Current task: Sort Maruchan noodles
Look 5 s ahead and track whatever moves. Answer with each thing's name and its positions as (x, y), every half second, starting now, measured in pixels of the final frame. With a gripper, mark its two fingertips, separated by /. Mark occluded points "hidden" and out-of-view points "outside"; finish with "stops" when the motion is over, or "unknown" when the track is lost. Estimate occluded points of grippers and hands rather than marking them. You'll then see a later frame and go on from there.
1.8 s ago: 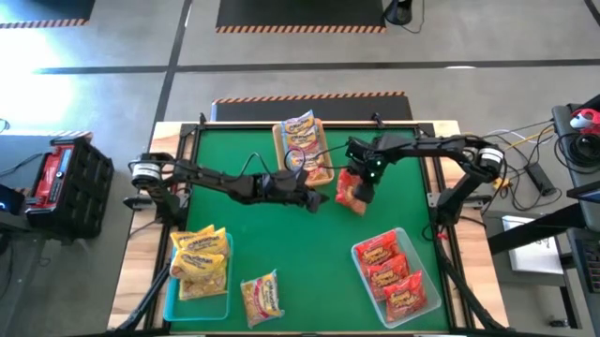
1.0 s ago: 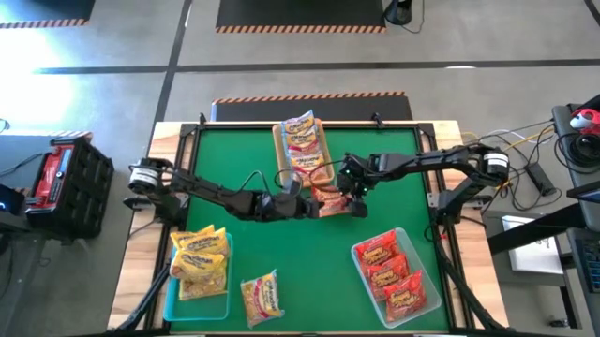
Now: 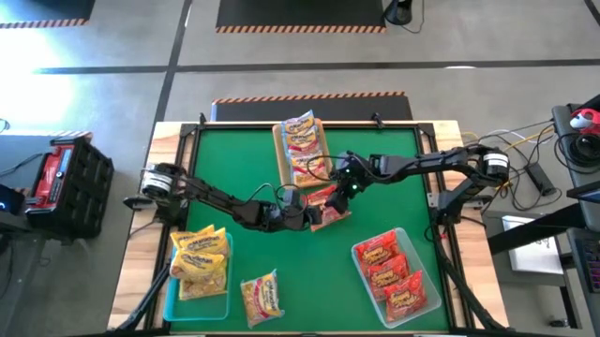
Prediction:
robot's left gripper: (319, 212)/(322, 212) (318, 224)/(322, 224) (315, 213)/(318, 214) (332, 220)/(335, 220) (327, 222)/(331, 223) (321, 228)/(325, 228) (320, 231)/(324, 232) (320, 233)/(323, 234) (320, 233)/(324, 234) stops
robot's right gripper: (325, 204)/(329, 198) (333, 206)/(338, 199) (337, 230)/(340, 223) (339, 216)/(342, 208) (350, 203)/(354, 194) (340, 211)/(343, 204) (330, 214)/(333, 208) (333, 208)/(337, 202) (336, 220)/(338, 215) (332, 215)/(334, 209) (331, 213)/(334, 207)

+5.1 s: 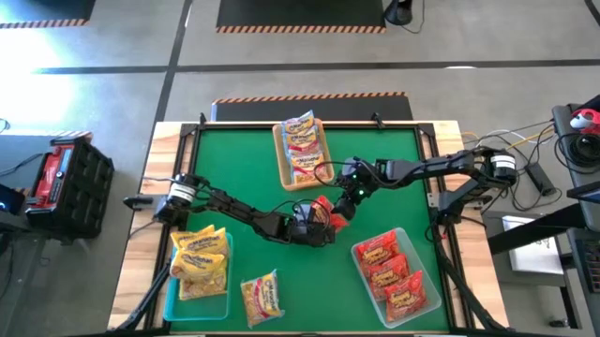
red ramen packet: (326, 216) (326, 212) (326, 210) (332, 213) (341, 220) (351, 226) (369, 247) (399, 275) (412, 291) stops
robot's left gripper: (324, 230)/(327, 230) (324, 223)/(328, 223) (325, 222)/(328, 222) (327, 222)/(330, 222) (323, 230)/(327, 230) (315, 237)/(319, 237) (313, 247)/(316, 248) (309, 254)/(313, 255) (312, 248)/(315, 249) stops
robot's right gripper: (331, 212)/(334, 205) (331, 212)/(334, 205) (331, 215)/(334, 208) (332, 212)/(333, 210) (339, 215)/(339, 214) (355, 222)/(355, 222) (371, 236)/(371, 235) (407, 280)/(406, 280) (423, 290)/(422, 289) (416, 291)/(415, 290) (411, 286)/(406, 281)

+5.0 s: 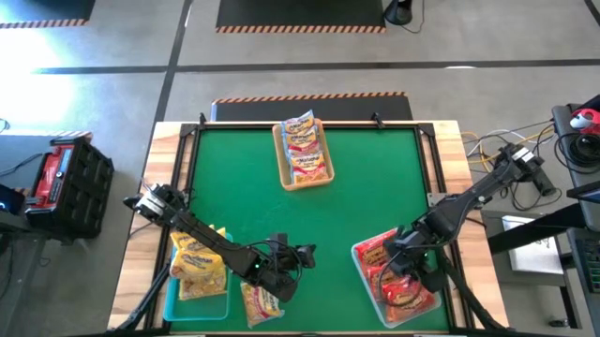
cream and pink ramen packet: (262, 299) (262, 299) (262, 299) (262, 299) (262, 299) (271, 285) (279, 272) (284, 263) (293, 245) (309, 216) (310, 215)
robot's left gripper: (312, 246)/(315, 246) (305, 296)/(308, 297) (287, 317)/(290, 319) (262, 311)/(265, 316) (251, 300)/(254, 304) (264, 288)/(264, 288) (284, 254)/(284, 254) (287, 282)/(287, 282) (306, 261)/(306, 261) (322, 219)/(322, 219) (310, 227)/(310, 227)
robot's right gripper: (411, 286)/(406, 281) (386, 269)/(383, 262) (361, 282)/(358, 275) (351, 274)/(350, 268) (354, 270)/(354, 264) (364, 262)/(364, 256) (374, 254)/(374, 247) (388, 240)/(387, 234) (392, 235)/(390, 229) (378, 217)/(378, 211) (346, 215)/(345, 209)

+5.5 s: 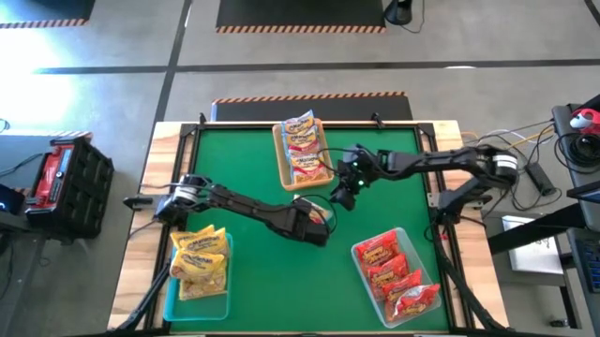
robot's right gripper: (330, 201)/(331, 195) (318, 198)/(320, 192) (310, 202)/(314, 194) (311, 210)/(315, 201) (311, 214)/(315, 205) (313, 212)/(314, 209) (317, 209)/(317, 209) (318, 201)/(318, 201) (323, 207)/(324, 202) (320, 206)/(322, 197) (315, 210)/(317, 201)

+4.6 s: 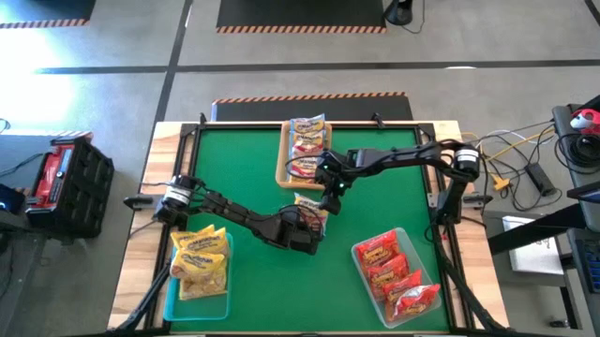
cream and pink ramen packet: (309, 214) (309, 214) (309, 214) (309, 214) (312, 213) (307, 185) (305, 172) stops
robot's left gripper: (301, 230)/(301, 230) (301, 231)/(301, 231) (301, 230)/(301, 230) (302, 228)/(302, 228) (304, 232)/(304, 232) (302, 230)/(302, 230) (302, 225)/(302, 225) (298, 217)/(298, 217) (278, 202)/(278, 202) (250, 198)/(250, 198) (239, 196)/(239, 196)
robot's right gripper: (320, 207)/(322, 198) (314, 211)/(316, 202) (311, 218)/(313, 209) (313, 215)/(313, 213) (316, 214)/(316, 213) (312, 177)/(312, 175) (311, 169)/(312, 167) (322, 163)/(323, 153) (360, 158)/(362, 149) (382, 160)/(387, 154) (375, 166)/(379, 161)

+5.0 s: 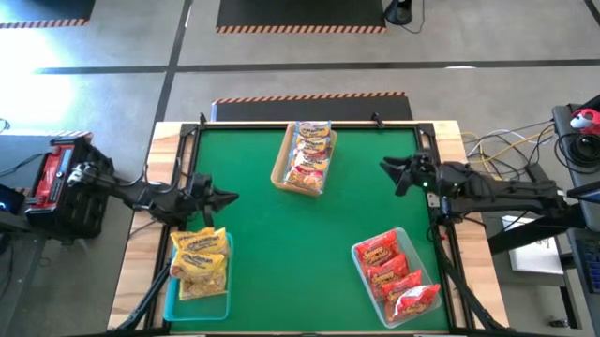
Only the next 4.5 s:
robot's left gripper: (239, 196)/(239, 196) (241, 197)/(241, 197) (237, 184)/(237, 184) stops

